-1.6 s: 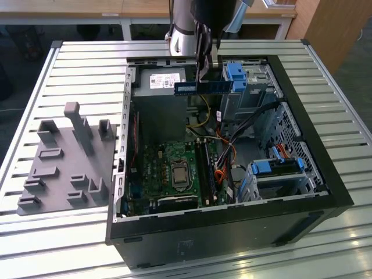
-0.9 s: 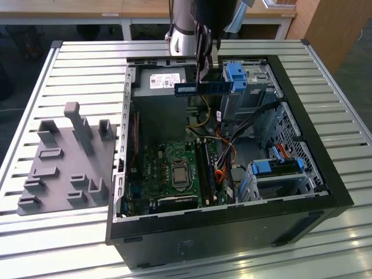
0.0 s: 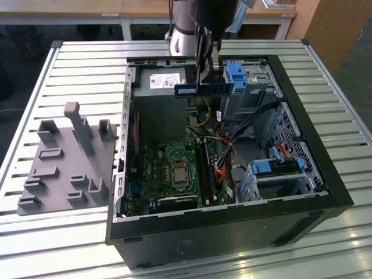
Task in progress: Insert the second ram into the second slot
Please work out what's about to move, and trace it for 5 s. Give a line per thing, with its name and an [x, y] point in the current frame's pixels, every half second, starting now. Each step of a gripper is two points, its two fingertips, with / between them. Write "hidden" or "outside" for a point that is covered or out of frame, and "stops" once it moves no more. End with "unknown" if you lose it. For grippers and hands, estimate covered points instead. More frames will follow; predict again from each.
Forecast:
blue RAM stick: [204, 90] [204, 91] [205, 92] [205, 94] [205, 96] [205, 98] [206, 100] stops
black robot gripper: [204, 94]/[204, 90] [204, 94]/[204, 91] [205, 95]/[205, 92] [205, 97]/[205, 94] [205, 99]/[205, 95] [205, 100]/[205, 97] [206, 103]/[206, 99] stops

